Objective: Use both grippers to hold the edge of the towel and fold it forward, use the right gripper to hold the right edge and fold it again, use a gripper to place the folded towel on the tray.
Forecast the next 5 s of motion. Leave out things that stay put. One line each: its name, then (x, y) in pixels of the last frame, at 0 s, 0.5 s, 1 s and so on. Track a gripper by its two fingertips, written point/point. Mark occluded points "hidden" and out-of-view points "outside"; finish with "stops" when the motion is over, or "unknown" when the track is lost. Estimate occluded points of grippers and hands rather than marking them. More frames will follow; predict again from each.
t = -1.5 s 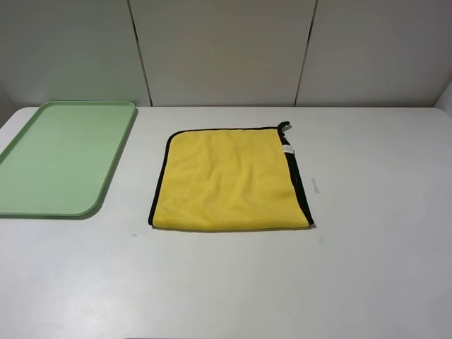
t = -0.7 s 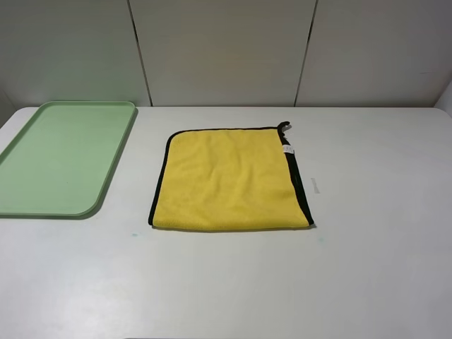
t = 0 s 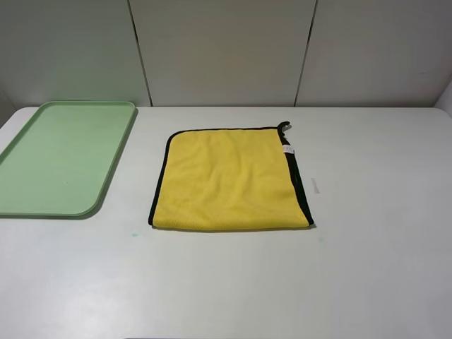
left gripper: outside outside outside outside (59, 196)/(25, 138) (90, 210)/(69, 155) (120, 224)/(109, 172) (143, 234)/(140, 184) (148, 229)/(148, 181) (154, 225)/(156, 178) (160, 228)/(163, 184)
right gripper: outside outside outside outside (357, 179)/(377, 108) (328, 198)/(334, 136) (307, 210)/(307, 154) (299, 212)/(302, 159) (294, 213)/(298, 161) (289, 215)/(295, 164) (285, 225)/(291, 177)

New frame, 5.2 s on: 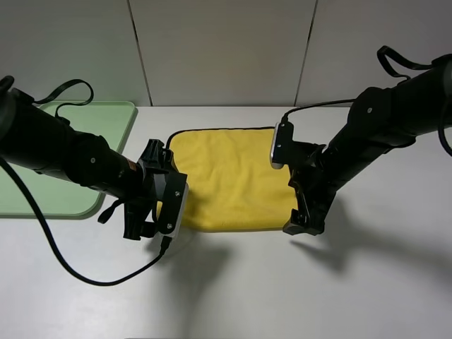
yellow towel with black trim: (230, 180) (230, 180) (229, 180) (229, 182) (230, 183) (234, 181) (231, 184) (227, 187) (228, 190) (229, 197) (226, 198)
left gripper: (163, 230)/(167, 186) (163, 230)/(167, 187) (163, 228)/(166, 192) (163, 220)/(164, 209) (163, 218)/(164, 213) (155, 199)/(155, 193) (137, 185)/(137, 180) (122, 177)/(122, 172) (136, 175)/(136, 170) (153, 174)/(153, 169) (157, 173)/(157, 168)
right gripper: (283, 230)/(289, 184) (284, 233)/(288, 188) (284, 232)/(289, 194) (287, 220)/(290, 208) (291, 222)/(293, 216) (296, 210)/(298, 205) (305, 197)/(307, 193) (312, 185)/(314, 181) (305, 182)/(307, 178) (298, 188)/(300, 184) (293, 188)/(296, 184)

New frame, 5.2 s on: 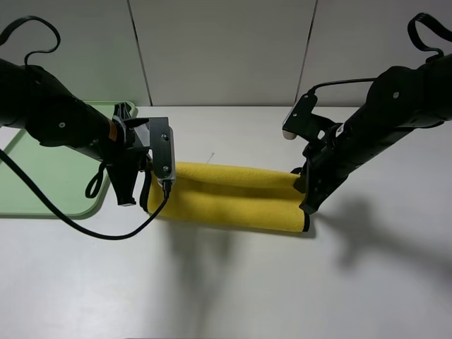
left gripper: (157, 170)/(157, 165) (157, 170)/(157, 163) (158, 177)/(154, 154) (164, 182)/(154, 147) (166, 184)/(155, 143) (166, 184)/(155, 143) (166, 184)/(155, 143) (169, 186)/(152, 154) (172, 189)/(148, 173) (175, 197)/(144, 195) (180, 201)/(152, 199)
right gripper: (293, 187)/(295, 183) (288, 199)/(303, 163) (291, 200)/(311, 156) (334, 166)/(374, 121) outside outside outside outside outside outside outside

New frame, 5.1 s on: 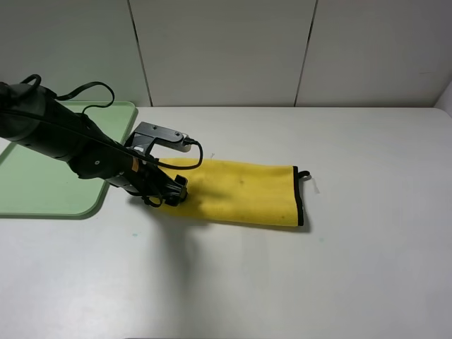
yellow towel with black trim: (223, 193) (225, 191) (215, 193) (200, 197) (224, 202) (239, 207) (243, 205) (246, 203) (247, 204) (251, 208) (254, 207)
left gripper: (181, 201)/(153, 198) (173, 192)/(164, 193) (161, 186)/(155, 187) (152, 173)/(145, 172) (213, 182)/(207, 180) (250, 204)/(243, 201) (269, 208)/(251, 194) (268, 195)/(233, 169) (241, 175)/(202, 150) (247, 208)/(211, 186) (246, 211)/(227, 200)

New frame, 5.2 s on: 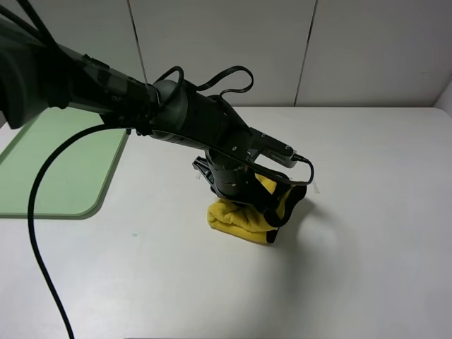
yellow towel with black trim: (254, 207) (233, 201) (158, 170) (95, 152) (72, 155) stops
left gripper: (245, 209)/(234, 204) (222, 199)/(215, 196) (149, 163)/(143, 160) (86, 143)/(81, 141) (69, 152)/(50, 144) (74, 152)/(33, 134) (67, 142)/(18, 121) (61, 134)/(6, 111) outside outside outside

